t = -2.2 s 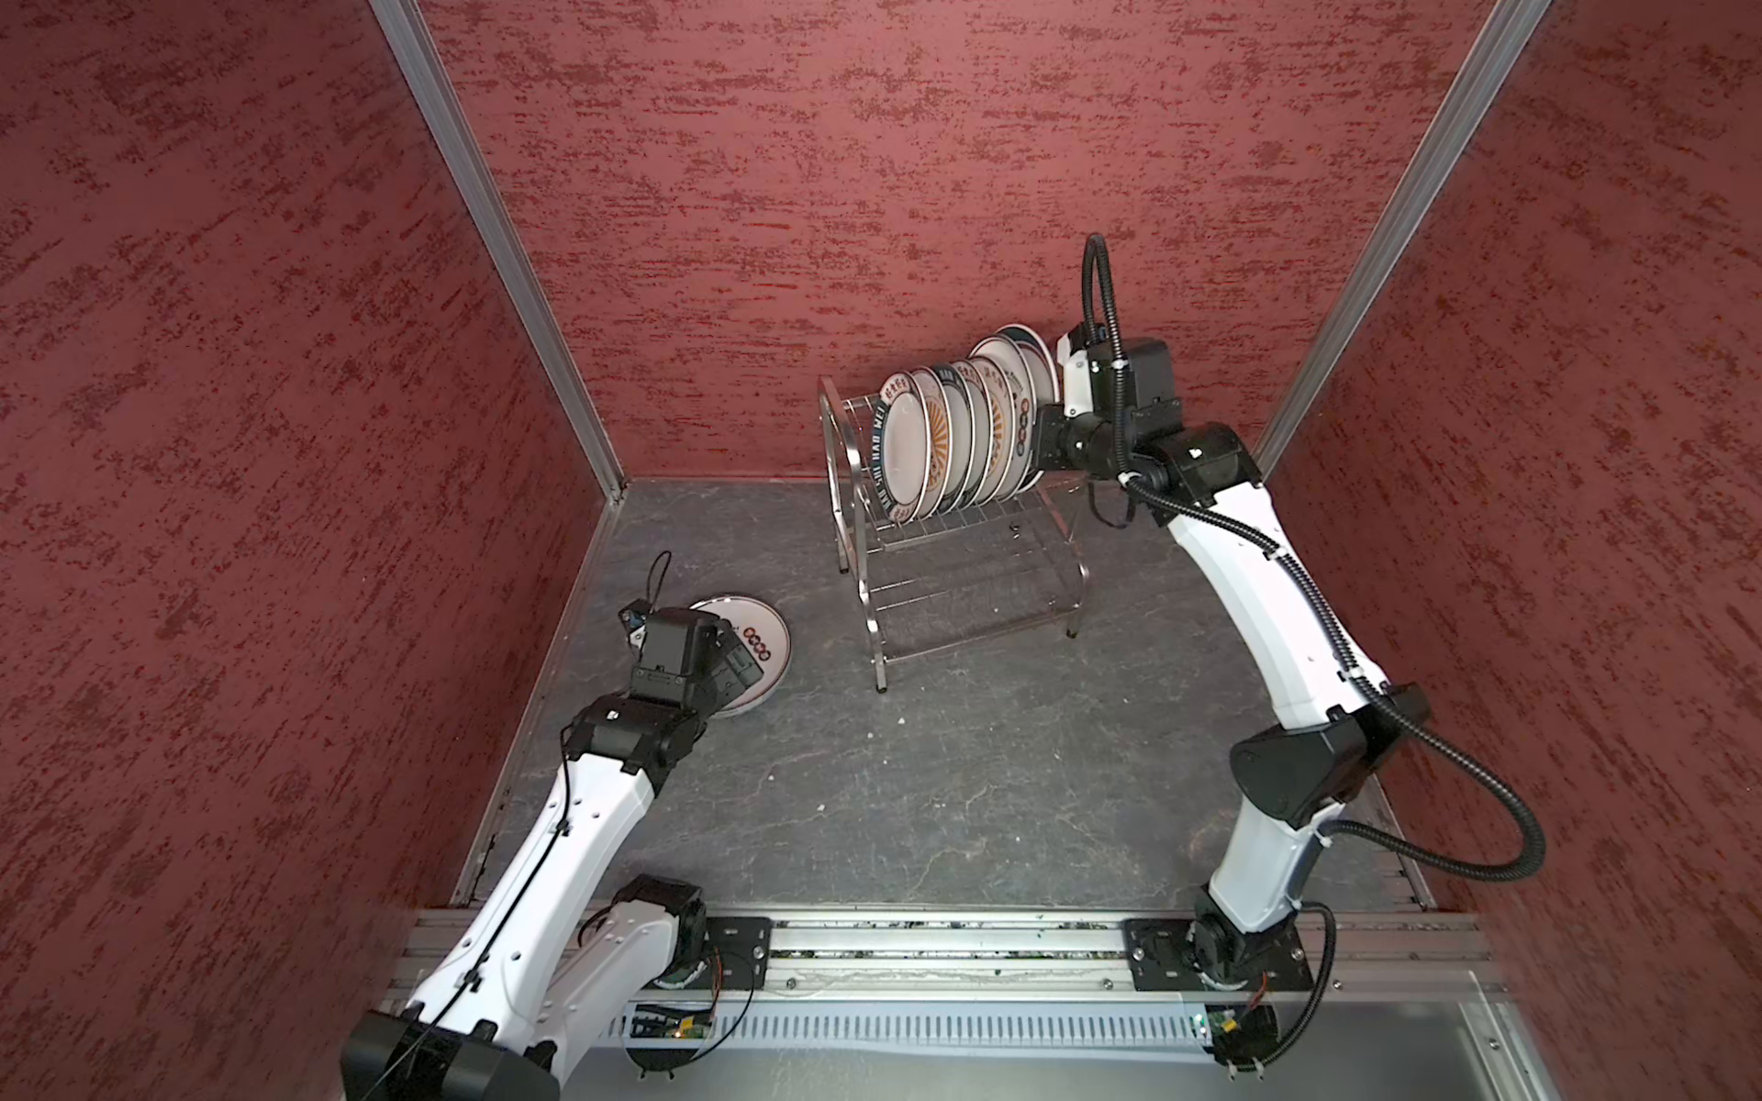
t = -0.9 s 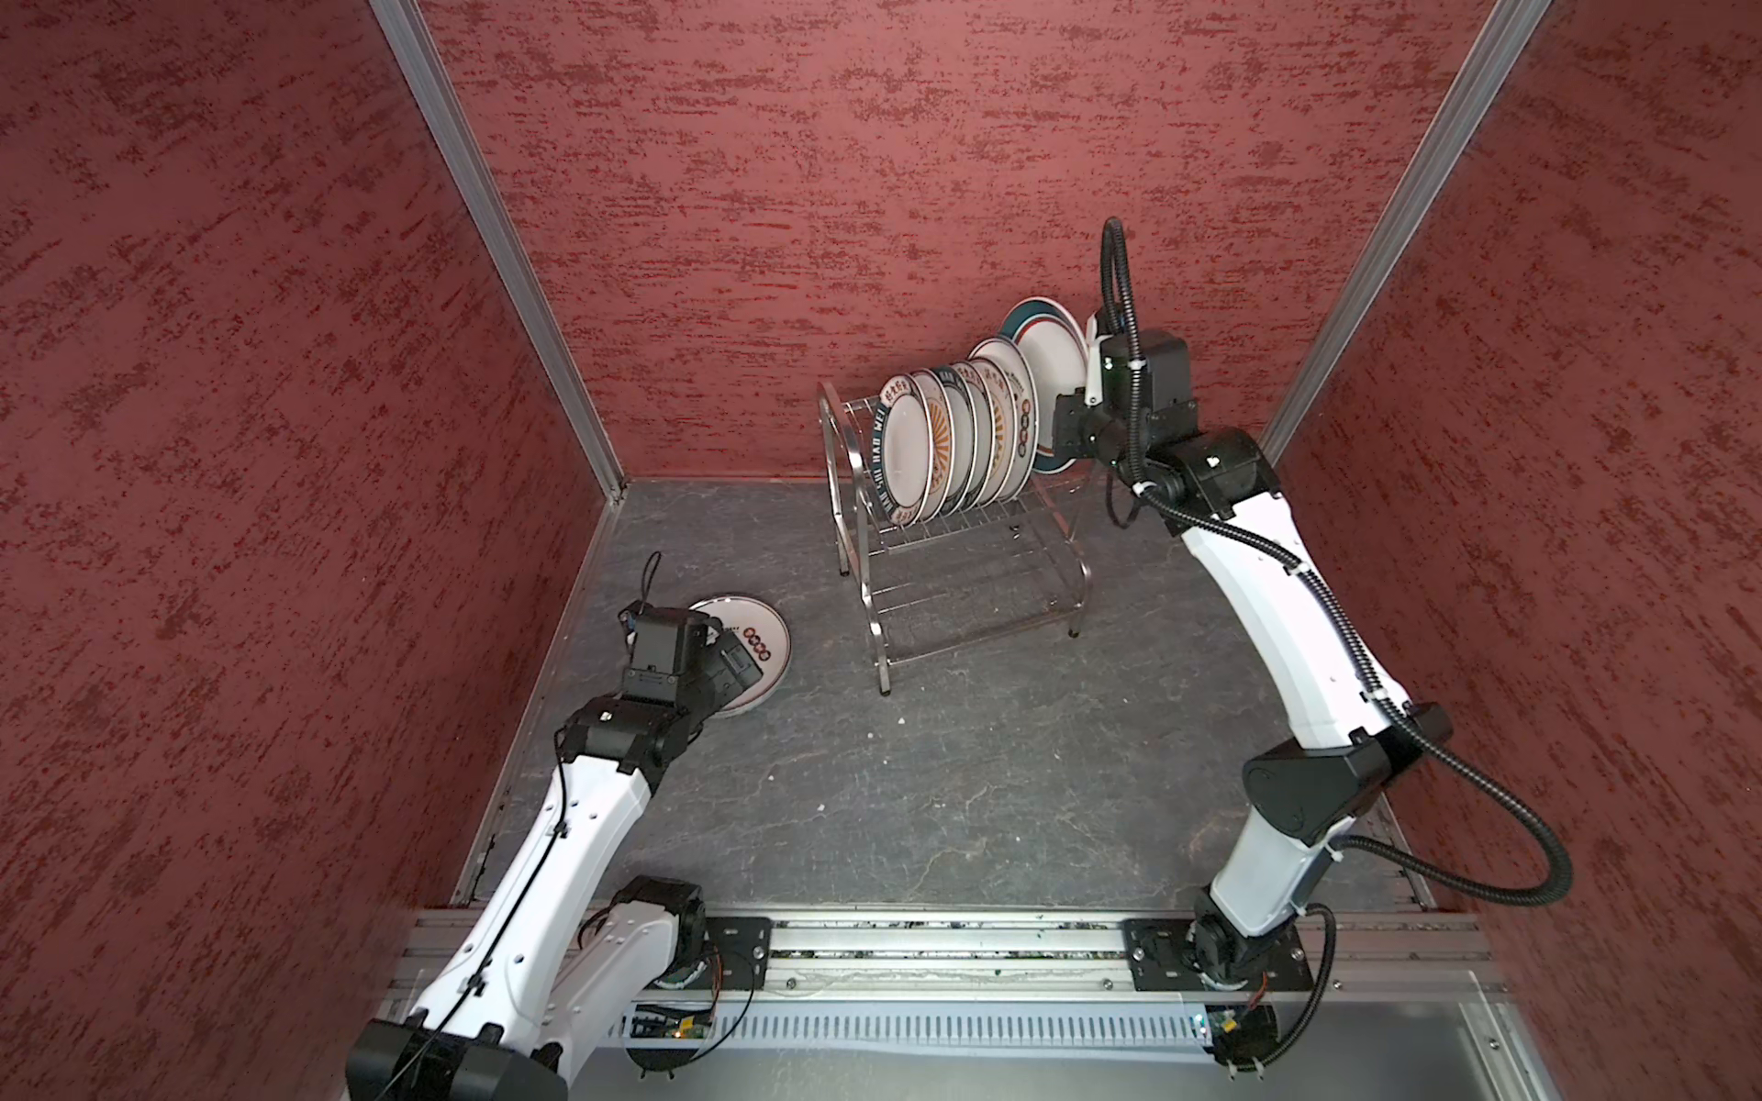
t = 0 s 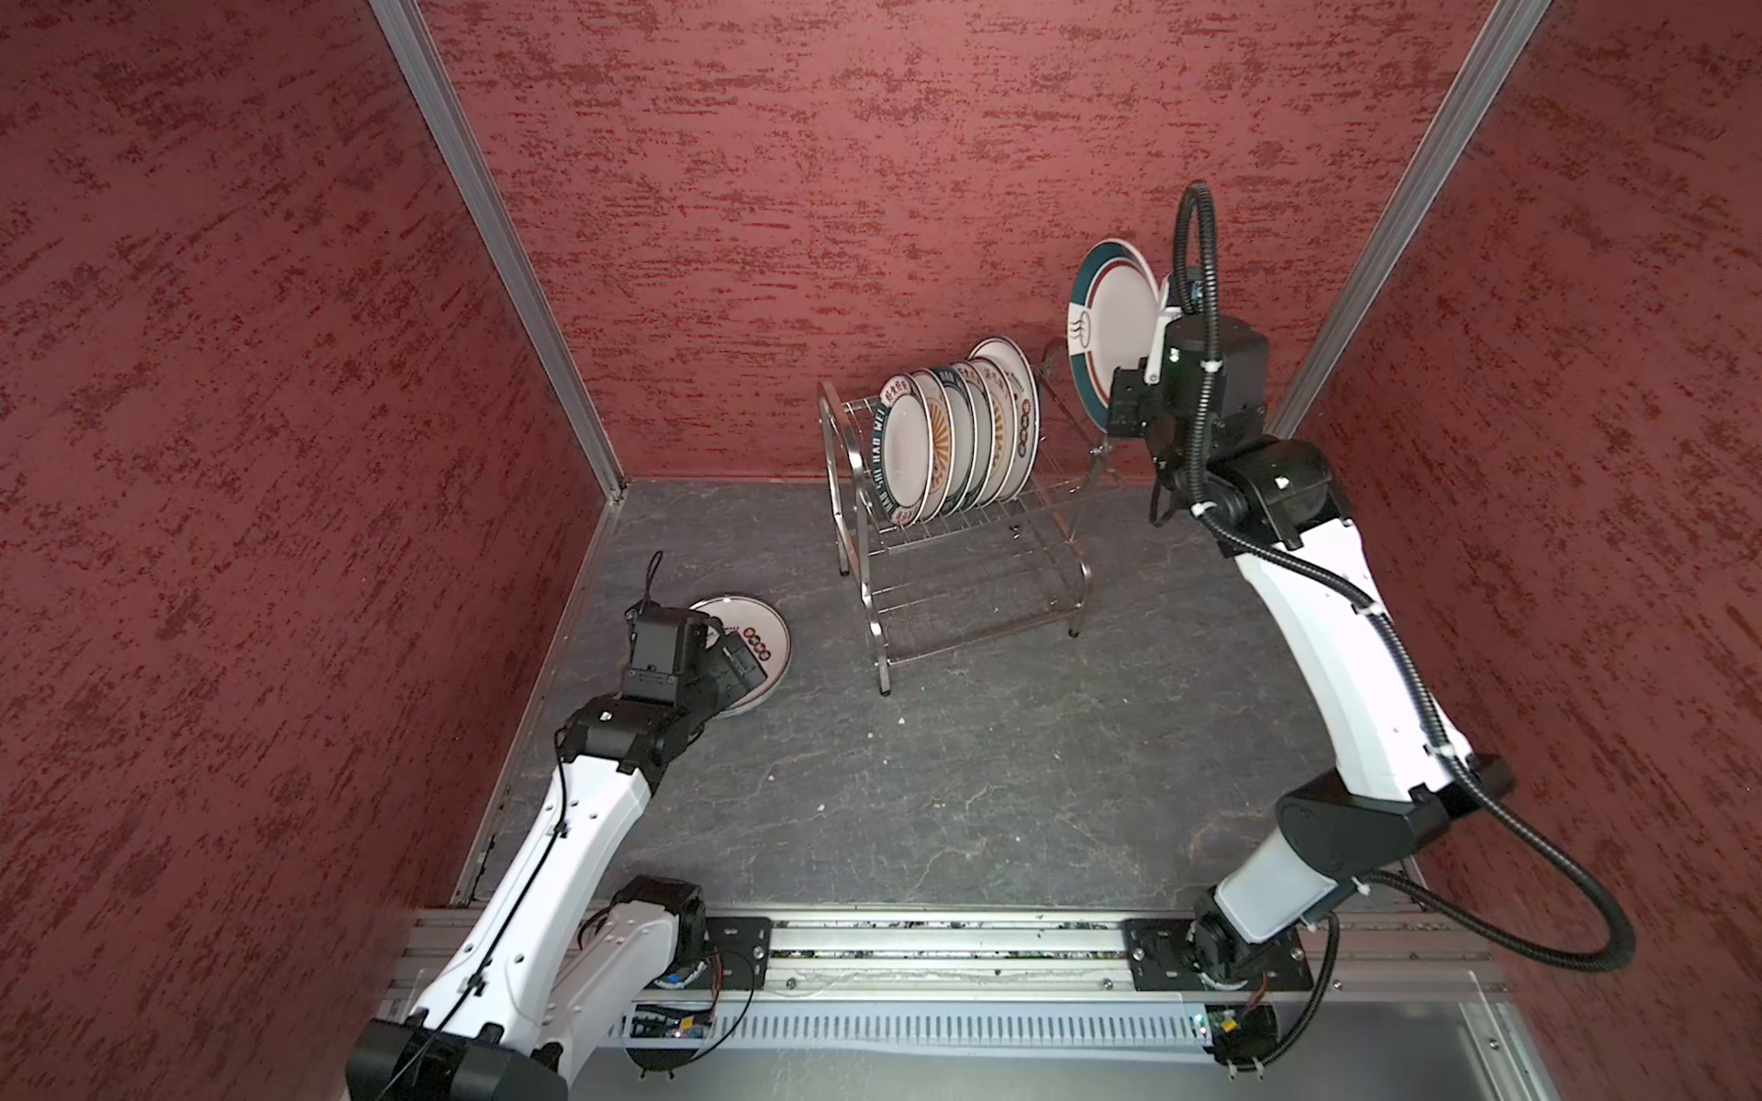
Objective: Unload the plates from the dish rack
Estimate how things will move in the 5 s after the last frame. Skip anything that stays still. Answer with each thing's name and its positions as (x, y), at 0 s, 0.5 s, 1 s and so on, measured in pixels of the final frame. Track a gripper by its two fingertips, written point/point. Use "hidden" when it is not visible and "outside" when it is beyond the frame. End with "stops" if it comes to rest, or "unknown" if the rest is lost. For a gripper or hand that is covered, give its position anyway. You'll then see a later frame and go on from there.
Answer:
white plate with teal and red rim: (1115, 336) (1231, 377) (1277, 501) (1156, 620) (1071, 648) (1005, 650) (979, 656) (953, 663) (938, 664) stops
robot's left gripper: (685, 696)/(748, 655) (692, 694)/(754, 654) (711, 690)/(774, 655) (735, 694)/(799, 663) (762, 703)/(824, 674) (774, 700)/(835, 671) (803, 691)/(860, 664) (840, 677)/(888, 654) (869, 667)/(892, 656) (884, 668)/(895, 662) (890, 662)/(896, 658)
robot's right gripper: (1152, 363)/(1160, 363) (1259, 414)/(1267, 416) (1298, 539)/(1305, 542) (1188, 650)/(1194, 652) (1086, 665)/(1090, 667) (1036, 670)/(1039, 672) (1009, 673)/(1012, 676) (984, 681)/(986, 684) (970, 682)/(972, 684) stops

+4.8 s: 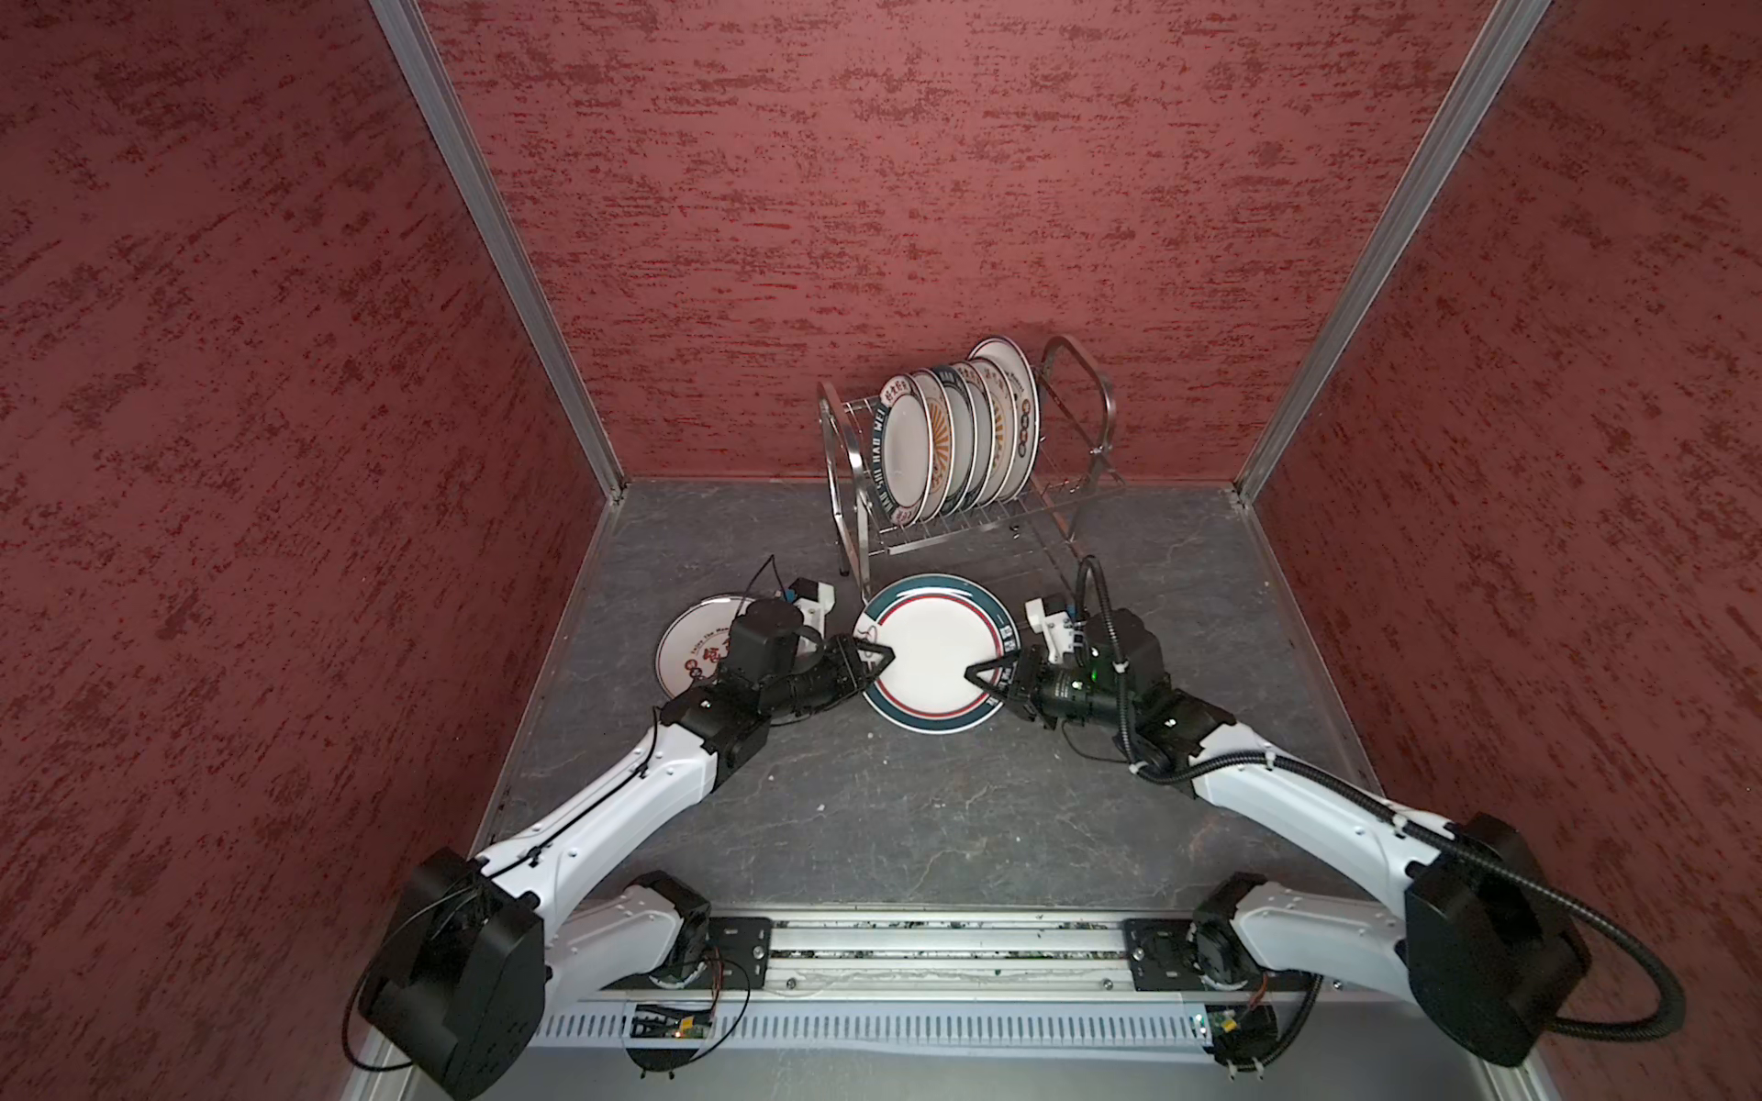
white plate with teal and red rim: (936, 652) (942, 661) (881, 661) (793, 658) (740, 651) (717, 654) (708, 660) (711, 663) (716, 660) stops
robot's left gripper: (887, 661)/(895, 656) (892, 663)/(896, 661) (831, 667)/(834, 665) (746, 674)/(748, 670) (686, 673)/(688, 669) (672, 679)/(673, 675) (668, 683)/(670, 678) (670, 687)/(673, 681) (672, 699)/(685, 675) (670, 704)/(692, 670) (668, 706)/(699, 662)
robot's right gripper: (963, 675)/(966, 679) (953, 675)/(967, 690) (960, 645)/(985, 663) (1047, 623)/(1093, 644) (1092, 620)/(1163, 644) (1099, 617)/(1172, 643) (1093, 622)/(1165, 646) (1089, 625)/(1161, 648) stops

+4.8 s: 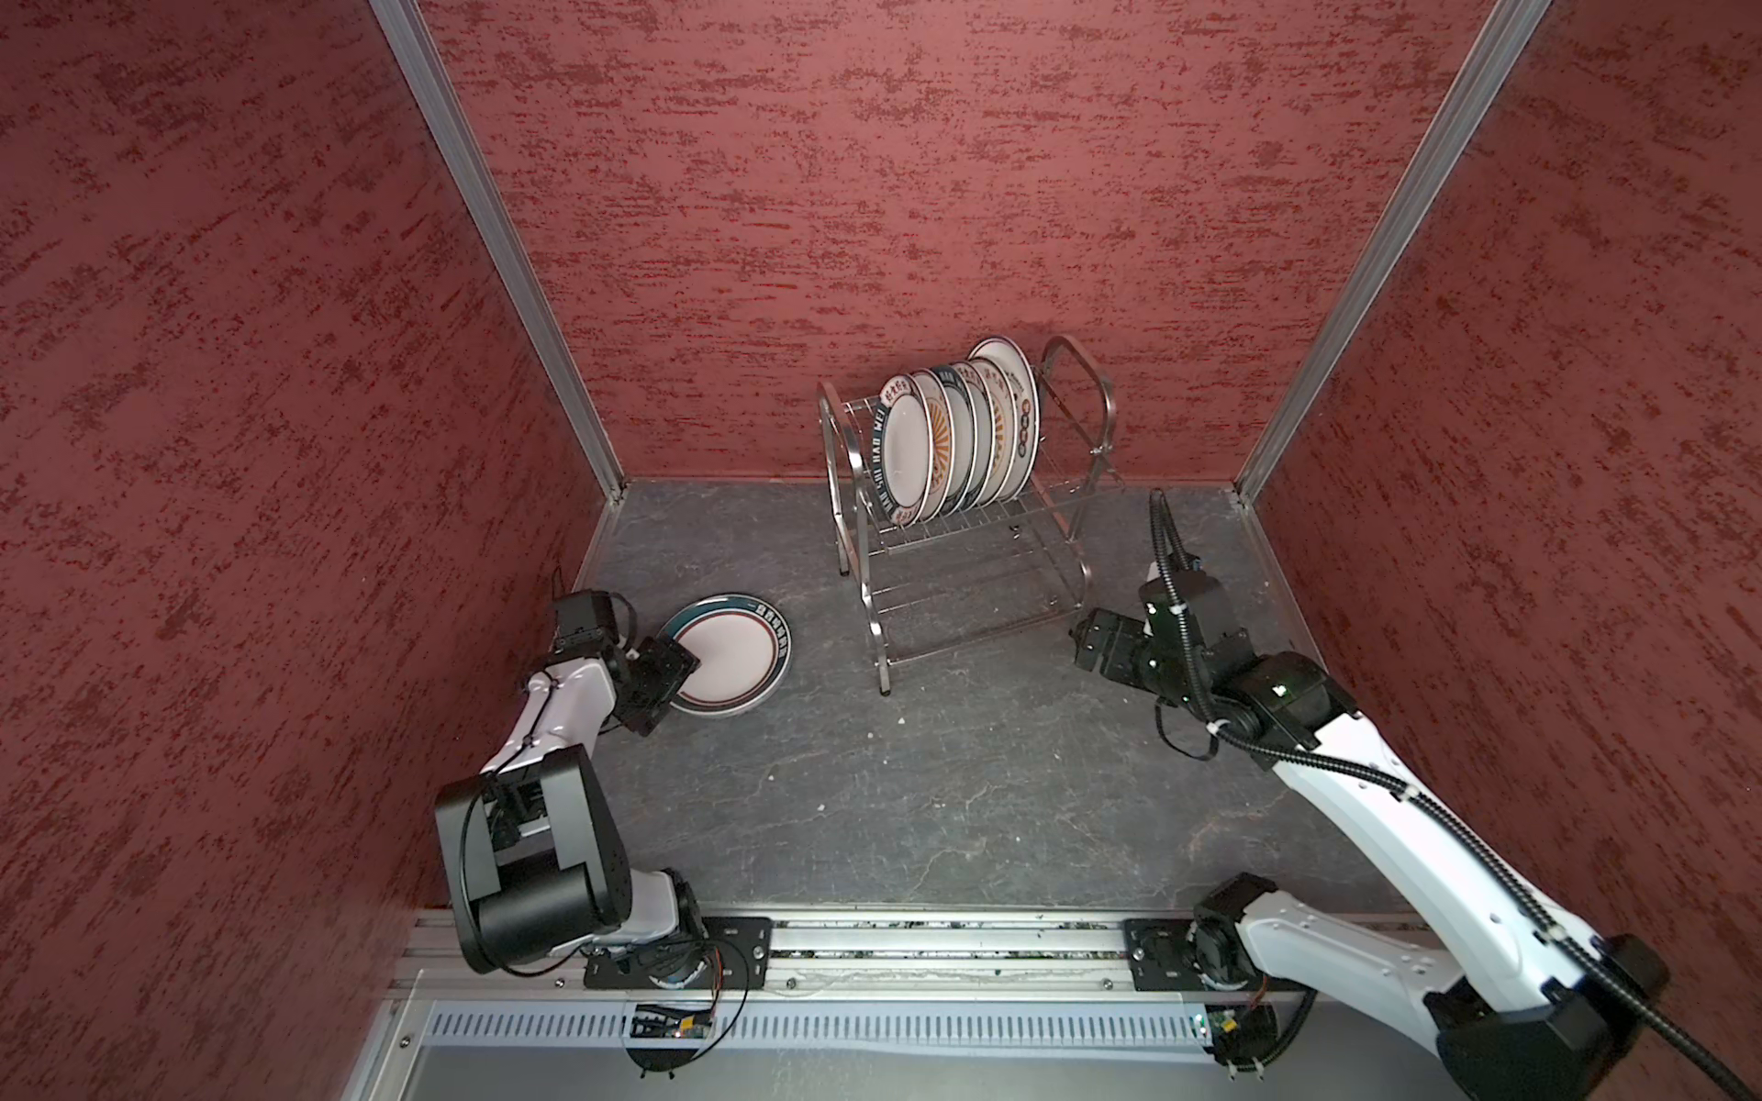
robot's left gripper: (668, 706)/(698, 664) (659, 701)/(697, 649) (637, 693)/(682, 635) (698, 674)/(756, 629) (748, 673)/(809, 638) (759, 674)/(822, 641) (758, 674)/(821, 641) (760, 674)/(822, 641) (755, 672)/(817, 637) (744, 675)/(806, 638) (740, 676)/(802, 638)
robot's right gripper: (1079, 630)/(1148, 653) (1078, 632)/(1148, 654) (1090, 540)/(1167, 552) (1035, 398)/(1107, 399) (1024, 390)/(1075, 392) (1027, 395)/(1064, 397) (1026, 401)/(1055, 401) (1021, 419)/(1047, 419) (1018, 426)/(1037, 425) (1029, 424)/(1042, 423) (1038, 421)/(1047, 420)

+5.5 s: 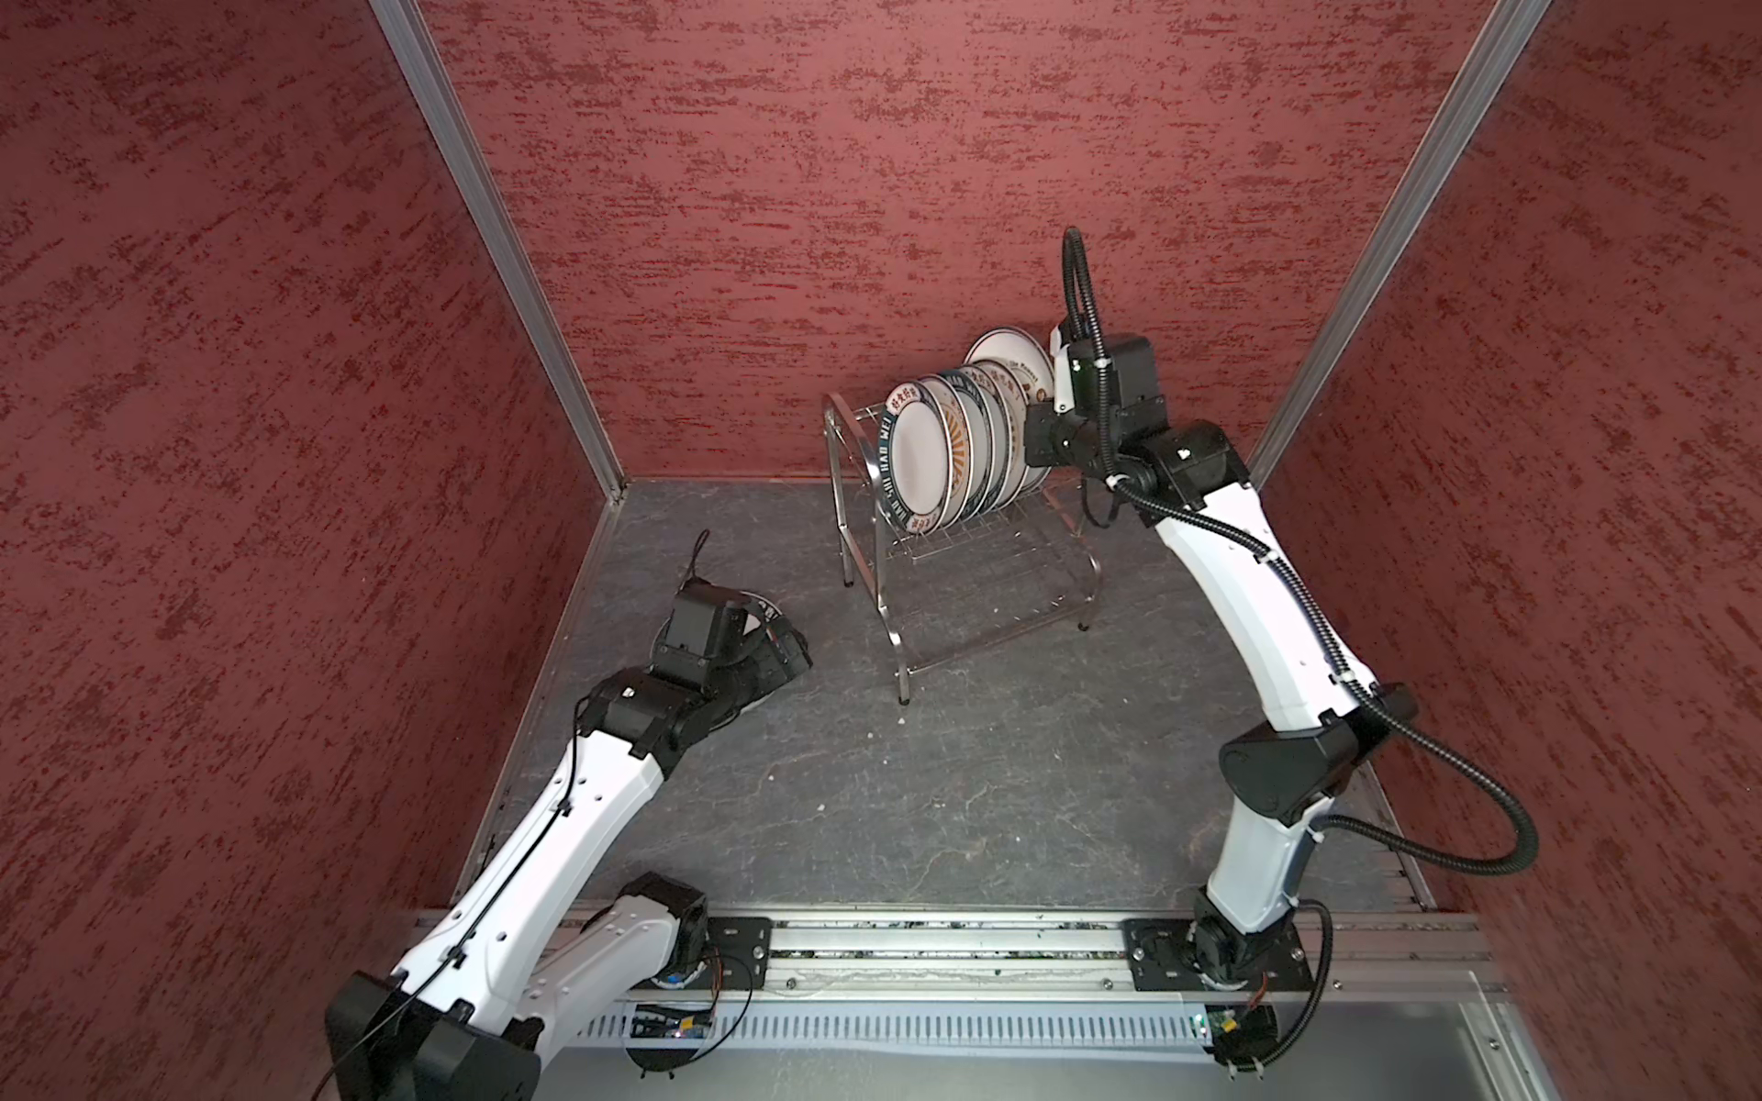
white plate with red Chinese characters: (1010, 407) (1013, 394) (1038, 377) (1081, 336) (1175, 371) (1259, 459) (1165, 550) (1071, 642) (1013, 659) (982, 659) (959, 659)
robot's left gripper: (740, 679)/(802, 641) (737, 683)/(799, 645) (737, 683)/(799, 645) (730, 688)/(793, 650) (729, 684)/(790, 644) (743, 685)/(802, 646) (766, 686)/(823, 651) (794, 688)/(851, 658) (816, 684)/(874, 659) (846, 675)/(898, 656) (867, 667)/(908, 652)
robot's right gripper: (1043, 416)/(1049, 415) (1054, 402)/(1060, 402) (1078, 386)/(1084, 385) (1114, 348)/(1121, 348) (1220, 351)/(1228, 351) (1309, 497)/(1317, 499) (1210, 636)/(1216, 639) (1104, 675)/(1108, 678) (1048, 668)/(1050, 670) (1022, 665)/(1024, 667) (989, 671)/(992, 673)

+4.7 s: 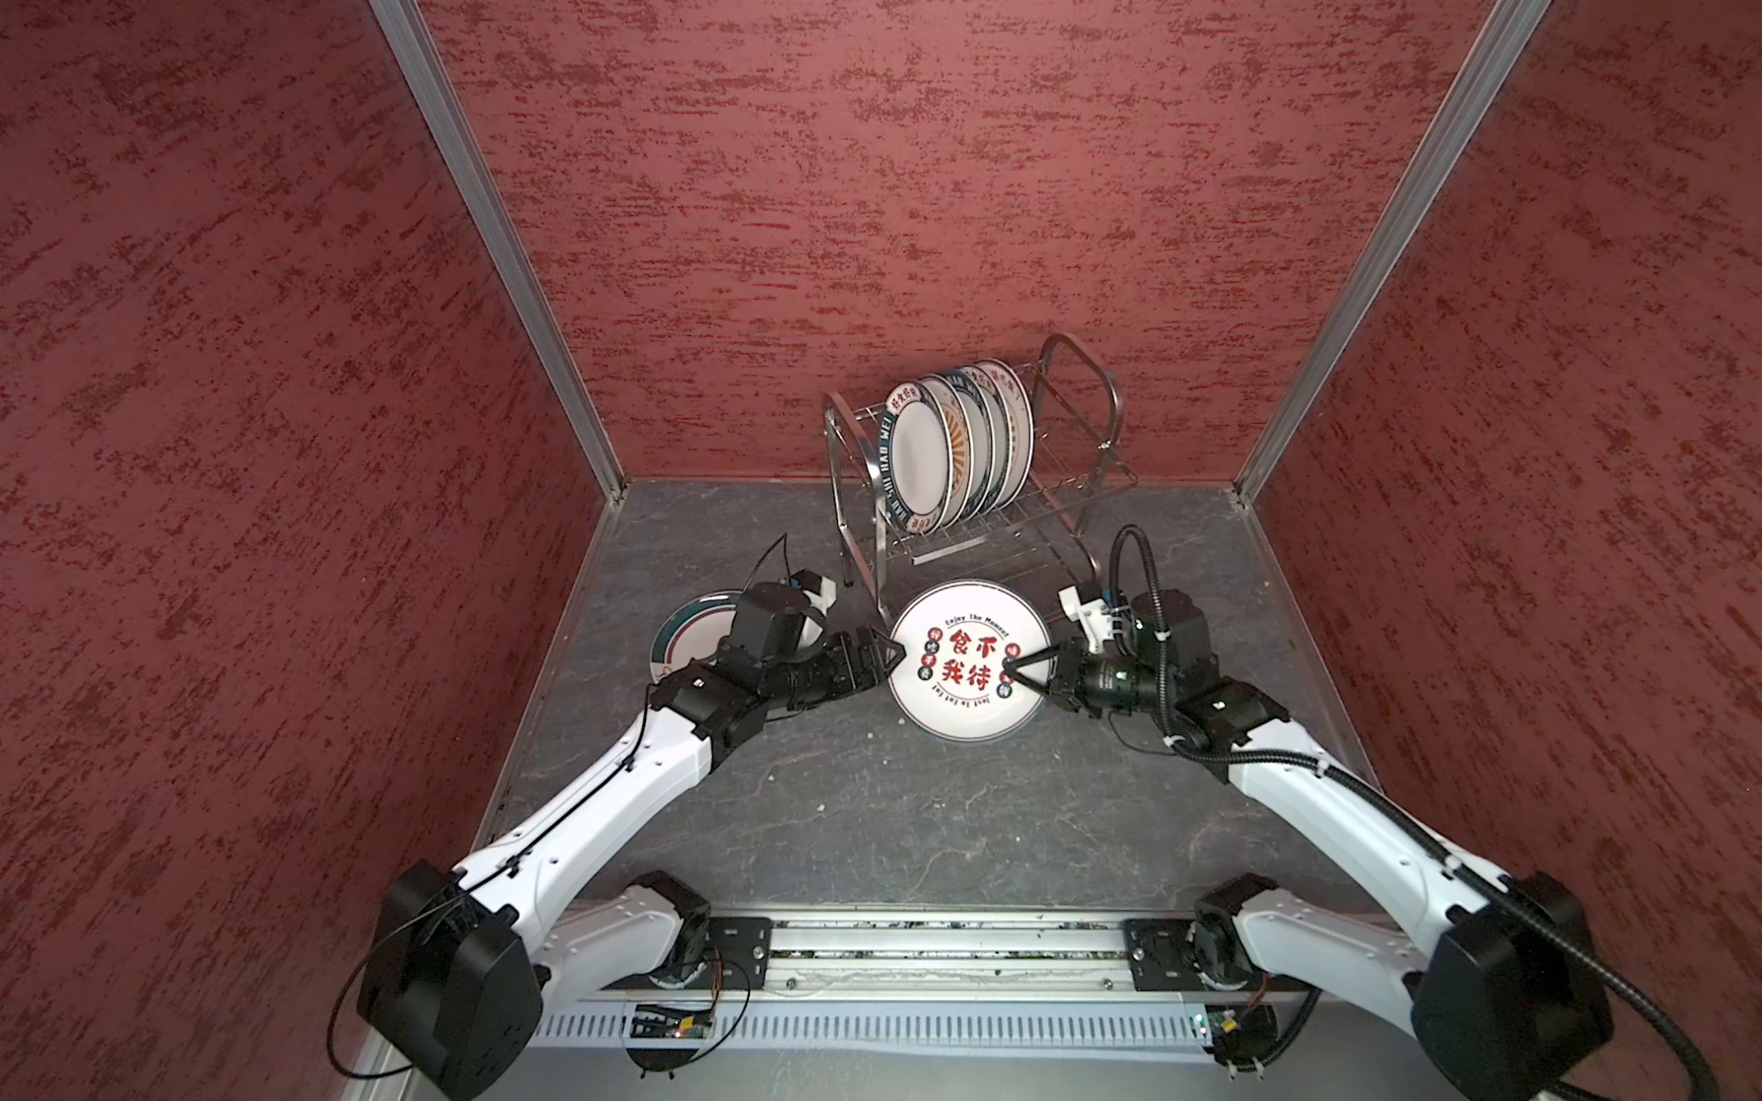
white plate with red Chinese characters: (969, 661) (950, 659) (939, 659) (918, 665) (881, 673) (840, 681) (797, 682) (749, 671) (715, 663) stops
robot's left gripper: (855, 670)/(903, 652) (877, 667)/(907, 655) (888, 670)/(896, 667) (878, 669)/(881, 667) (831, 684)/(834, 681) (789, 700)/(792, 697) (755, 708)/(757, 704) (713, 701)/(715, 696) (682, 694)/(684, 690) stops
robot's right gripper: (1004, 670)/(1007, 672) (982, 667)/(984, 669) (969, 664)/(975, 670) (963, 661)/(977, 676) (983, 644)/(1008, 660) (1035, 625)/(1068, 646) (1070, 615)/(1109, 635) (1081, 614)/(1122, 634) (1097, 617)/(1140, 638) stops

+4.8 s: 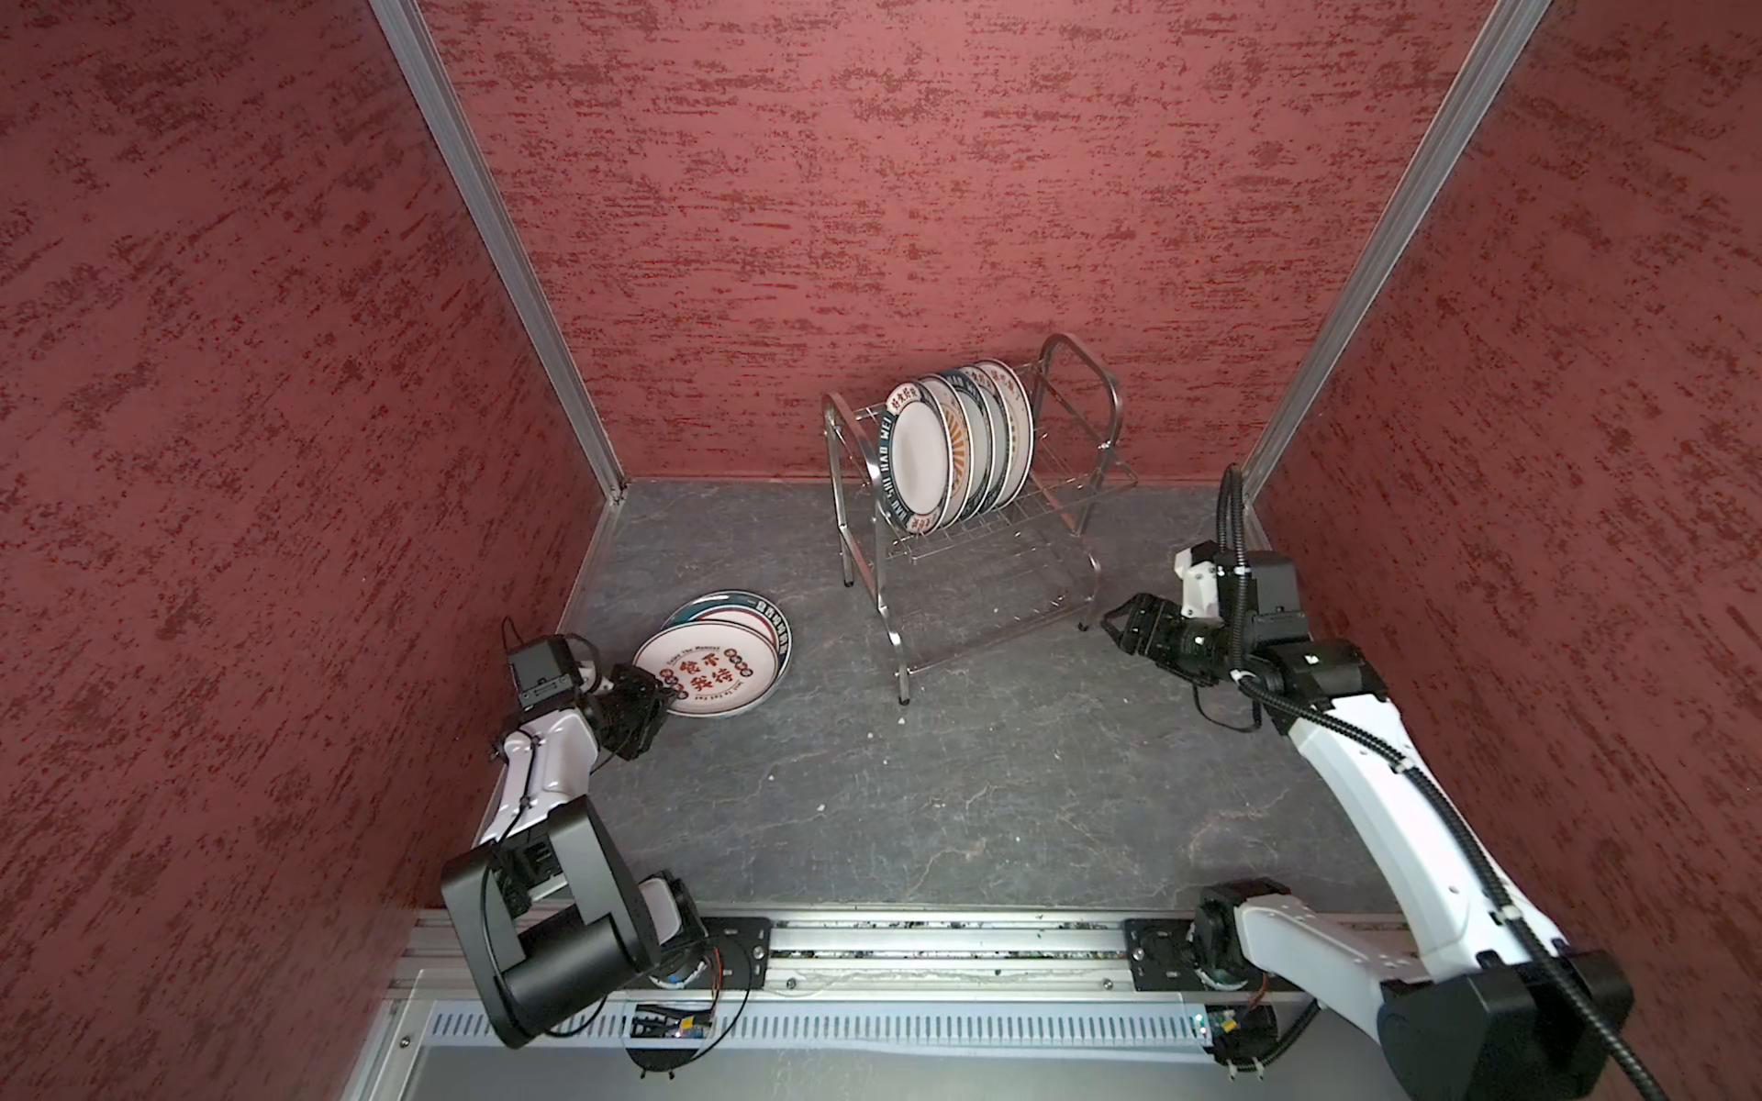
robot's left gripper: (674, 697)/(676, 693) (681, 693)/(686, 682) (679, 707)/(692, 682) (677, 705)/(694, 674) (673, 709)/(697, 671) (673, 704)/(702, 661) (673, 702)/(707, 653) (672, 700)/(712, 645) (672, 690)/(716, 634) (717, 668)/(772, 623) (779, 650)/(841, 621)
robot's right gripper: (1105, 620)/(1148, 641) (1105, 620)/(1148, 641) (1104, 619)/(1148, 640) (1103, 618)/(1147, 639) (1103, 619)/(1147, 641) (1103, 619)/(1147, 641) (1103, 621)/(1147, 643) (1103, 621)/(1147, 643) (1118, 554)/(1165, 572) (1103, 475)/(1146, 490) (1079, 406)/(1115, 419)

